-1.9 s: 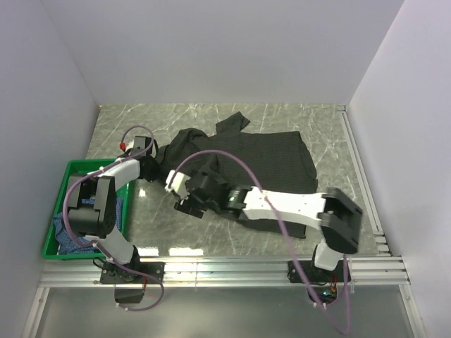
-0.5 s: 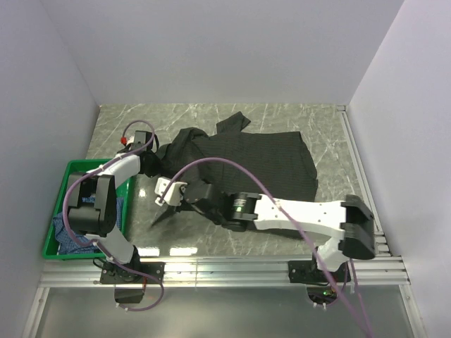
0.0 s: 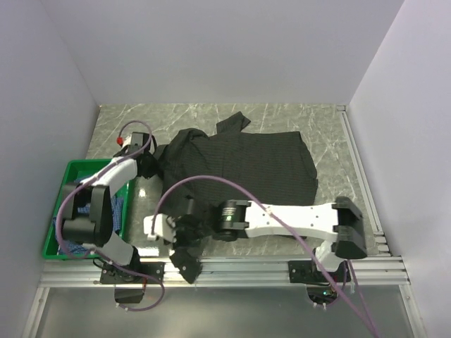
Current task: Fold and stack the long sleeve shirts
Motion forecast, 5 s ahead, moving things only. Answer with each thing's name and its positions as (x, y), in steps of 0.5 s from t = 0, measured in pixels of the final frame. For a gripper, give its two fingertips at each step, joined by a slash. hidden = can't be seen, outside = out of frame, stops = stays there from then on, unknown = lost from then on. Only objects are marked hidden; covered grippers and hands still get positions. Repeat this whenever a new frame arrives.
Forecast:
dark pinstriped long sleeve shirt: (234, 187) (229, 190) (224, 192) (224, 187) (224, 180) (224, 177) (225, 181) (226, 189) (227, 196) (229, 200) (229, 200)
robot's left gripper: (157, 171)/(157, 171) (131, 171)/(146, 156) (157, 184)/(172, 172) (164, 189)/(176, 175) (167, 173)/(179, 158) (149, 201)/(163, 186) (152, 185)/(166, 172) (165, 188)/(180, 177) (163, 216)/(176, 203) (167, 151)/(185, 143) (194, 130)/(210, 128)
robot's right gripper: (175, 243)/(175, 243) (187, 249)/(189, 231) (260, 192)/(275, 193) (272, 177)/(283, 185) (284, 157)/(294, 166) (288, 179)/(300, 187) (238, 184)/(250, 184) (227, 197)/(239, 195) (234, 231)/(245, 227) (255, 166)/(272, 168) (258, 160)/(274, 165)

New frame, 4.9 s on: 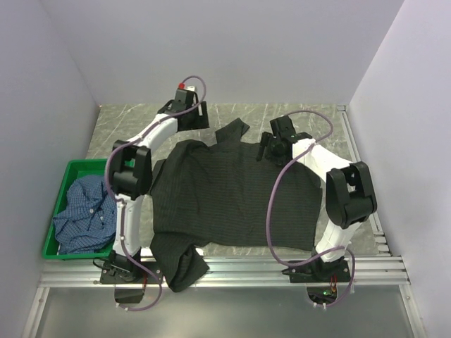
robot's left gripper: (191, 128)/(208, 126) (210, 136)/(224, 134) (221, 134)/(221, 134) (214, 118)/(214, 118) (198, 72)/(198, 72) (192, 57)/(192, 57) (175, 66)/(192, 63) (164, 91)/(184, 85) (171, 142)/(183, 136) (169, 156)/(172, 154) (161, 157)/(161, 157)
robot's right gripper: (258, 160)/(275, 165) (257, 169)/(272, 174) (256, 174)/(271, 179) (255, 177)/(270, 183) (256, 178)/(270, 183) (257, 178)/(272, 184) (266, 173)/(282, 179) (292, 150)/(304, 158) (292, 154)/(299, 161) (294, 154)/(301, 162) (304, 149)/(311, 157)

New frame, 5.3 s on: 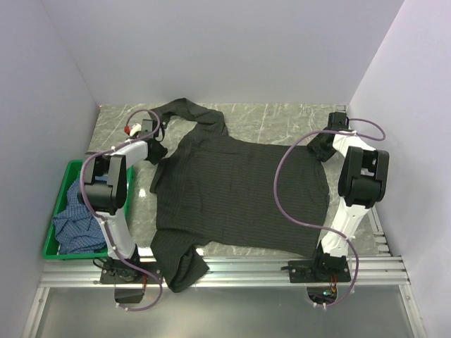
dark pinstriped long sleeve shirt: (230, 194) (230, 194) (230, 194) (231, 193) (231, 192) (231, 191) (231, 191) (231, 190) (230, 181) (230, 173) (230, 171)
robot's left gripper: (159, 160)/(163, 156) (161, 161)/(171, 153) (163, 163)/(170, 159) (164, 162)/(166, 161) (164, 162)/(165, 161) (161, 163)/(169, 158) (183, 144)/(194, 138) (193, 145)/(201, 141) (186, 135)/(195, 129) (175, 133)/(190, 121) (161, 179)/(178, 168)
robot's right gripper: (309, 150)/(317, 158) (317, 147)/(326, 154) (315, 157)/(322, 161) (315, 160)/(316, 160) (320, 159)/(320, 159) (321, 154)/(325, 157) (287, 156)/(300, 163) (272, 186)/(285, 192) (276, 167)/(287, 172) (279, 150)/(295, 158) (293, 179)/(312, 191)

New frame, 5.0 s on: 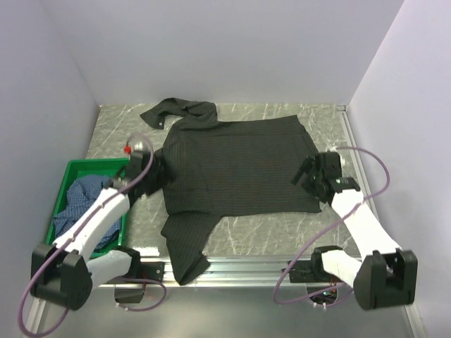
dark pinstriped long sleeve shirt: (230, 171) (230, 171) (230, 171) (230, 171) (230, 171) (230, 171) (230, 171) (230, 168) (229, 164) (230, 161) (230, 161)
robot's left gripper: (160, 188)/(177, 177) (164, 219)/(177, 210) (182, 233)/(183, 232) (186, 232)/(203, 225) (166, 221)/(183, 209) (171, 225)/(182, 218) (178, 225)/(178, 225) (177, 211)/(177, 211) (173, 192)/(173, 192) (174, 180)/(174, 180) (174, 177)/(175, 176)
robot's right gripper: (294, 181)/(312, 194) (298, 191)/(315, 204) (296, 192)/(313, 205) (300, 192)/(317, 207) (305, 195)/(321, 211) (308, 196)/(321, 212) (308, 202)/(318, 215) (315, 208)/(315, 208) (316, 190)/(316, 190) (315, 170)/(315, 170) (312, 167)/(313, 168)

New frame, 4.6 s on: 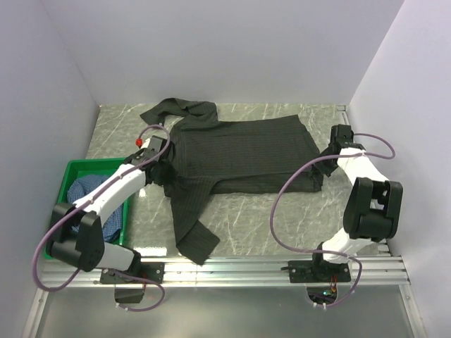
dark pinstriped long sleeve shirt: (230, 161) (230, 161) (230, 161) (230, 161) (230, 161) (230, 161) (230, 160) (231, 157) (233, 152) stops
robot's left gripper: (174, 179)/(174, 179) (174, 177)/(175, 176) (168, 171)/(184, 161) (161, 176)/(179, 167) (147, 181)/(165, 171) (129, 179)/(149, 165) (125, 179)/(145, 164) (125, 179)/(145, 164) (130, 179)/(150, 165) (148, 195)/(165, 182) (160, 200)/(175, 187)
robot's right gripper: (314, 171)/(314, 171) (312, 165)/(314, 167) (307, 150)/(320, 161) (298, 168)/(308, 177) (240, 181)/(253, 178) (202, 250)/(208, 235) (199, 256)/(203, 244) (202, 235)/(202, 235) (232, 150)/(232, 150) (243, 135)/(247, 136) (280, 146)/(292, 154)

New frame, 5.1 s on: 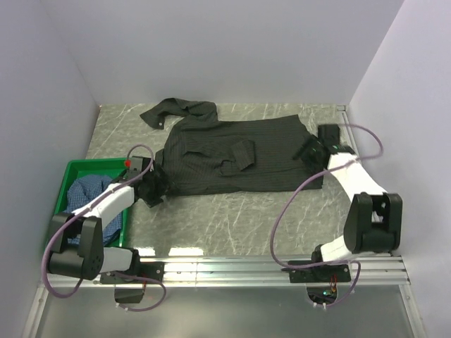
dark pinstriped long sleeve shirt: (233, 151) (233, 151) (233, 151) (235, 155) (235, 158) (235, 158) (235, 158) (234, 159) (233, 160) stops
robot's left gripper: (163, 200)/(177, 187) (170, 196)/(181, 185) (172, 193)/(179, 186) (169, 193)/(170, 192) (155, 206)/(170, 193) (176, 187)/(187, 179) (178, 194)/(187, 187) (183, 191)/(196, 182) (209, 194)/(210, 193) (210, 201)/(210, 200) (206, 202)/(207, 201)
robot's right gripper: (294, 159)/(306, 169) (314, 179)/(321, 192) (314, 180)/(318, 188) (322, 189)/(322, 189) (322, 189)/(330, 201) (301, 175)/(307, 183) (313, 178)/(315, 184) (285, 166)/(289, 170) (234, 189)/(237, 192) (241, 200)/(243, 202) (231, 188)/(234, 189)

